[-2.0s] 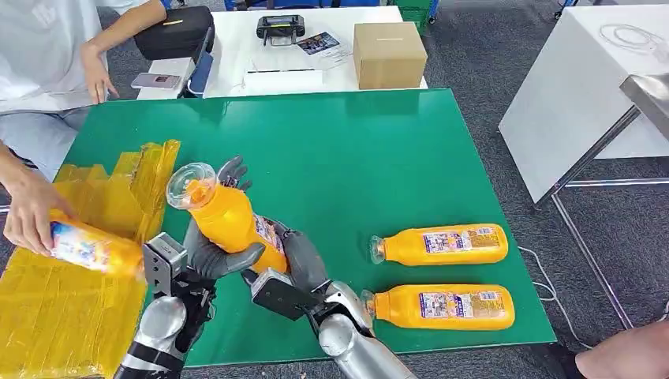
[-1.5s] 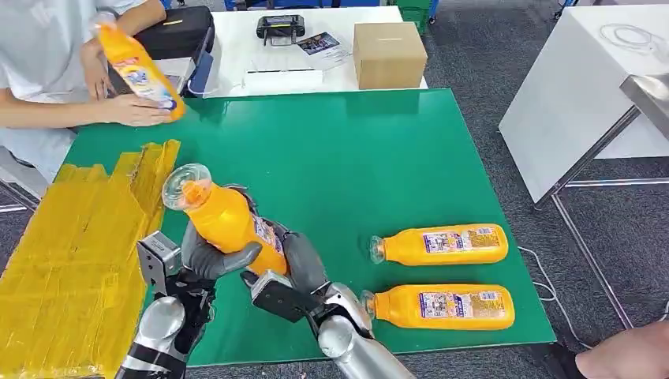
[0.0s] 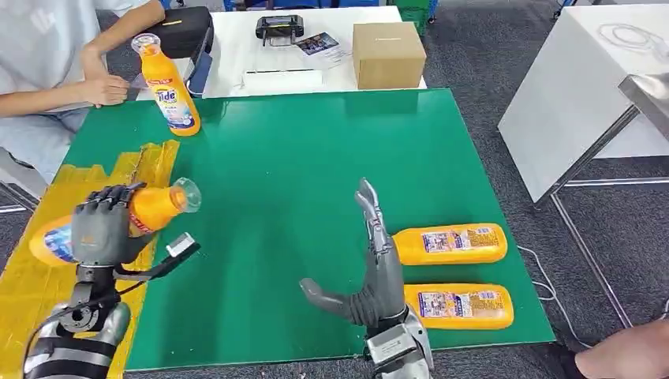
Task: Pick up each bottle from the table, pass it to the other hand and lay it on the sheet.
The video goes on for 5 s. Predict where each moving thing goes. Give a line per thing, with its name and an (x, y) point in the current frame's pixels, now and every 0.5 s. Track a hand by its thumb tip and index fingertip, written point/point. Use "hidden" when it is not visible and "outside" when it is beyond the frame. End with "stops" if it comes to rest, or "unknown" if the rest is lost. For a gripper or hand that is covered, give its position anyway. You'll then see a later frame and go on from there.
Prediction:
orange detergent bottle: (111, 223) (99, 242) (101, 249) (107, 251) (112, 244) (113, 242) (78, 182) (115, 120) (127, 108) stops
left robot hand: (149, 232)/(142, 185) (136, 248)/(136, 206) (140, 257)/(139, 208) (147, 262)/(141, 206) (145, 264)/(128, 210) (132, 251)/(83, 198) (146, 255)/(90, 195) (187, 268)/(149, 199) (214, 277)/(191, 199) (233, 283)/(220, 197) (237, 283)/(224, 195)
right robot hand: (303, 283)/(363, 181) (315, 284)/(375, 180) (314, 283)/(371, 177) (310, 281)/(363, 174) (309, 282)/(358, 175) (313, 282)/(361, 178) (323, 277)/(355, 192) (347, 272)/(361, 201) (377, 264)/(385, 197) (406, 258)/(408, 194) (420, 260)/(417, 203)
human hand on the left: (119, 79)/(130, 86) (119, 79)/(130, 86) (103, 62)/(113, 71) (87, 46)/(98, 56) (87, 69)/(100, 80) (89, 198)/(86, 223) (53, 151)/(52, 178) (111, 125)/(127, 147) (120, 95)/(138, 106) (113, 71)/(129, 74) (115, 82)/(131, 88)
human hand on the right: (108, 77)/(99, 94) (108, 77)/(99, 94) (98, 76)/(87, 92) (89, 76)/(77, 91) (85, 81)/(74, 87) (77, 82)/(66, 78) (75, 84)/(63, 78) (78, 85)/(65, 79) (85, 83)/(74, 86) (93, 81)/(82, 91) (94, 79)/(84, 89)

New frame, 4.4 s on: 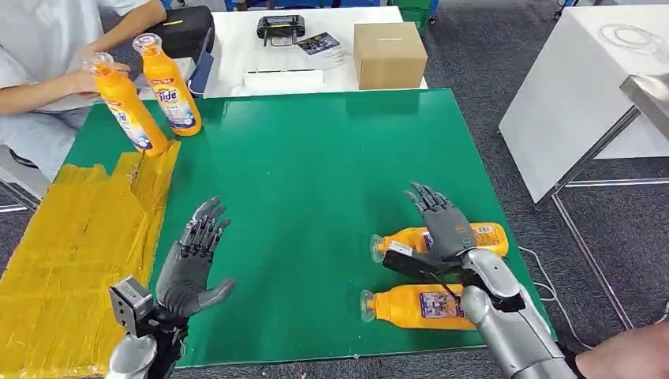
orange detergent bottle: (442, 244) (444, 238) (445, 241) (444, 241) (444, 241) (442, 237) (428, 228) (382, 206) (368, 190) (353, 174) (310, 187)
left robot hand: (232, 283)/(218, 198) (236, 284)/(224, 196) (237, 283)/(223, 195) (237, 282)/(223, 195) (237, 281)/(224, 194) (240, 276)/(226, 192) (245, 276)/(232, 192) (256, 272)/(245, 191) (268, 264)/(260, 185) (281, 255)/(276, 179) (280, 248)/(269, 177)
right robot hand: (402, 258)/(407, 193) (418, 259)/(415, 201) (430, 262)/(426, 208) (447, 261)/(443, 209) (454, 262)/(450, 212) (456, 258)/(451, 217) (445, 253)/(444, 212) (405, 244)/(409, 196) (373, 231)/(395, 189) (342, 218)/(382, 183) (305, 233)/(340, 194)
human hand on the left: (113, 67)/(129, 69) (115, 82)/(131, 88) (115, 82)/(131, 88) (116, 80)/(132, 85) (122, 69)/(141, 74) (125, 70)/(144, 77) (123, 75)/(142, 84) (123, 73)/(143, 82) (123, 70)/(144, 79) (123, 67)/(144, 76) (123, 65)/(143, 73)

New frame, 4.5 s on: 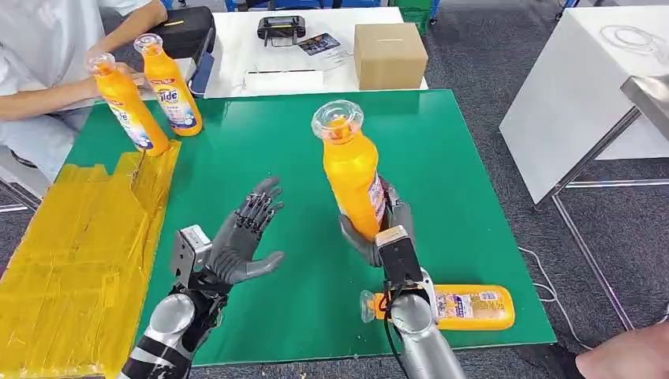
orange detergent bottle: (353, 174) (310, 187) (267, 199) (244, 207) (239, 208) (203, 219) (115, 242) (84, 265) (106, 264) (126, 259) (138, 241)
left robot hand: (281, 255)/(276, 179) (280, 248)/(269, 177) (278, 241)/(263, 175) (274, 230)/(258, 168) (268, 223)/(255, 180) (232, 232)/(220, 191) (144, 259)/(141, 209) (113, 274)/(115, 227) (132, 274)/(136, 231) (148, 274)/(153, 231) (156, 272)/(158, 216)
right robot hand: (342, 218)/(382, 183) (305, 233)/(340, 194) (269, 248)/(298, 204) (253, 259)/(278, 213) (251, 261)/(276, 214) (283, 269)/(310, 211) (354, 282)/(393, 203) (367, 276)/(416, 198) (367, 270)/(415, 189) (367, 264)/(414, 182) (365, 261)/(408, 180)
human hand on the right: (92, 79)/(82, 87) (88, 79)/(77, 85) (84, 79)/(72, 82) (82, 81)/(70, 76) (82, 80)/(70, 75) (83, 80)/(71, 75) stops

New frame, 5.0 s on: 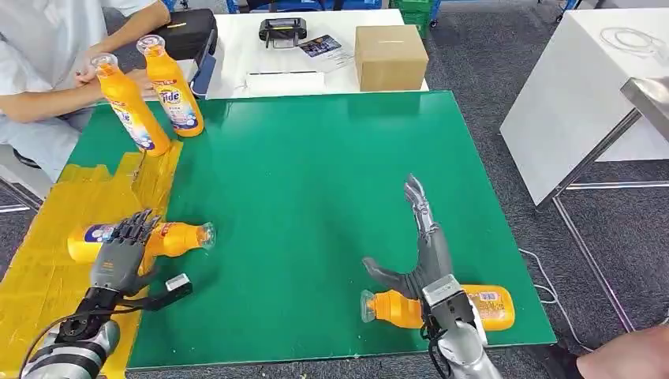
orange detergent bottle: (138, 241) (137, 246) (136, 251) (136, 253) (135, 255) (123, 222) (103, 167) (84, 111) stops
orange detergent bottle: (441, 307) (441, 307) (441, 307) (441, 307) (441, 307) (442, 307) (442, 306) (443, 306) (431, 279) (419, 253) (398, 229)
left robot hand: (156, 272)/(158, 216) (171, 267)/(145, 204) (186, 262)/(132, 193) (205, 264)/(154, 193) (225, 269)/(184, 196) (234, 270)/(197, 196) (236, 269)/(200, 195) (238, 267)/(203, 194) (247, 271)/(215, 197) (256, 274)/(227, 200) (265, 276)/(240, 201)
right robot hand: (365, 261)/(408, 180) (366, 281)/(394, 203) (367, 301)/(381, 227) (386, 319)/(389, 249) (410, 336)/(401, 270) (427, 341)/(417, 278) (439, 337)/(434, 278) (452, 333)/(451, 277) (441, 310)/(446, 256) (430, 287)/(441, 234) (411, 267)/(426, 215)
human hand on the left: (130, 71)/(149, 79) (126, 69)/(147, 75) (123, 67)/(144, 72) (117, 125)/(124, 135) (110, 197)/(100, 214) (99, 203)/(86, 225) (85, 166)/(80, 189) (71, 128)/(73, 154) (74, 130)/(71, 156) (77, 131)/(68, 158) (79, 133)/(66, 159)

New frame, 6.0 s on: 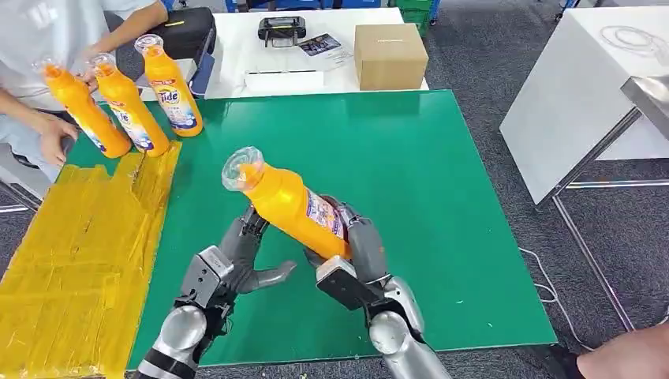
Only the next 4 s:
orange detergent bottle: (294, 208) (274, 215) (254, 222) (248, 222) (217, 208) (192, 198) (164, 208) (121, 231) (106, 249)
left robot hand: (294, 265)/(263, 191) (286, 254)/(263, 182) (278, 244)/(263, 174) (273, 238)/(260, 186) (248, 220)/(208, 181) (228, 208)/(167, 174) (198, 220)/(161, 180) (156, 246)/(154, 201) (143, 266)/(145, 223)
right robot hand: (306, 251)/(322, 197) (291, 258)/(303, 203) (276, 265)/(284, 210) (270, 266)/(277, 211) (268, 271)/(283, 201) (271, 273)/(293, 192) (290, 265)/(322, 180) (315, 255)/(360, 166) (323, 254)/(370, 163)
human hand on the left: (77, 133)/(64, 161) (94, 107)/(94, 126) (110, 82)/(125, 92) (116, 77)/(136, 86) (119, 76)/(142, 84) stops

